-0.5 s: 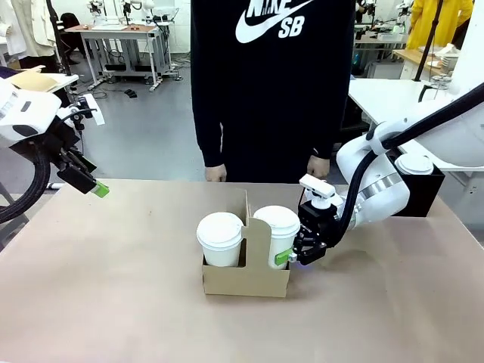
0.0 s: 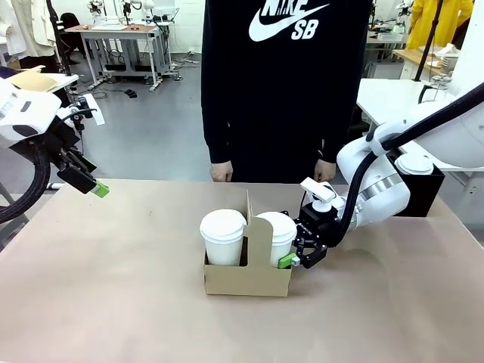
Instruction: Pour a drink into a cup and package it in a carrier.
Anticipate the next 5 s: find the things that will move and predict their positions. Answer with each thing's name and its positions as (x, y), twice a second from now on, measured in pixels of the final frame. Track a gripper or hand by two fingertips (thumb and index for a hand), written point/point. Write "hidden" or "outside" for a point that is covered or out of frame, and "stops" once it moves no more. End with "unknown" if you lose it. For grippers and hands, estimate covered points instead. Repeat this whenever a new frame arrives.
brown cardboard cup carrier: (248, 259) (248, 259) (248, 259) (248, 259) (248, 259) (248, 259) (248, 259) (241, 228) (252, 172) (291, 141) (340, 116)
white lidded paper cup: (224, 241) (224, 242) (224, 242) (224, 242) (224, 242) (224, 242) (223, 242) (217, 213) (239, 162) (289, 130) (347, 106)
white lidded paper cup: (275, 244) (275, 244) (275, 244) (275, 244) (275, 244) (275, 244) (275, 244) (267, 215) (268, 158) (298, 126) (337, 103)
hand on the left: (228, 181)/(224, 185) (229, 180)/(224, 185) (229, 180)/(224, 185) (230, 180)/(226, 184) (236, 180)/(231, 184) (243, 188)/(239, 193) (249, 207)/(244, 214) (249, 181)/(243, 186) (256, 131)/(260, 134) (293, 102)/(300, 104) (344, 80)/(350, 81)
hand on the right: (316, 180)/(321, 183) (315, 181)/(321, 183) (314, 181)/(320, 184) (314, 181)/(319, 183) (314, 181)/(320, 183) (315, 180)/(320, 182) (317, 177)/(321, 180) (318, 171)/(321, 175) (306, 158)/(305, 162) outside outside
robot's right gripper: (255, 240)/(278, 264) (274, 230)/(296, 255) (331, 213)/(348, 232) (393, 220)/(397, 231) (400, 226)/(399, 236) stops

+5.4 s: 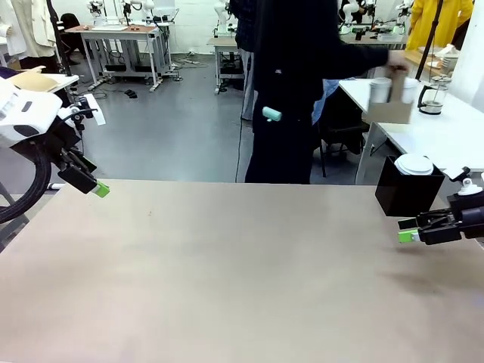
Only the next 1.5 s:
brown cardboard cup carrier: (390, 101) (439, 104) (442, 103) (445, 102)
white lidded paper cup: (406, 95) (450, 98) stops
white lidded paper cup: (380, 95) (432, 98) (435, 98) (438, 98)
hand on the left: (403, 68)/(408, 71) (461, 77)/(467, 79) outside outside

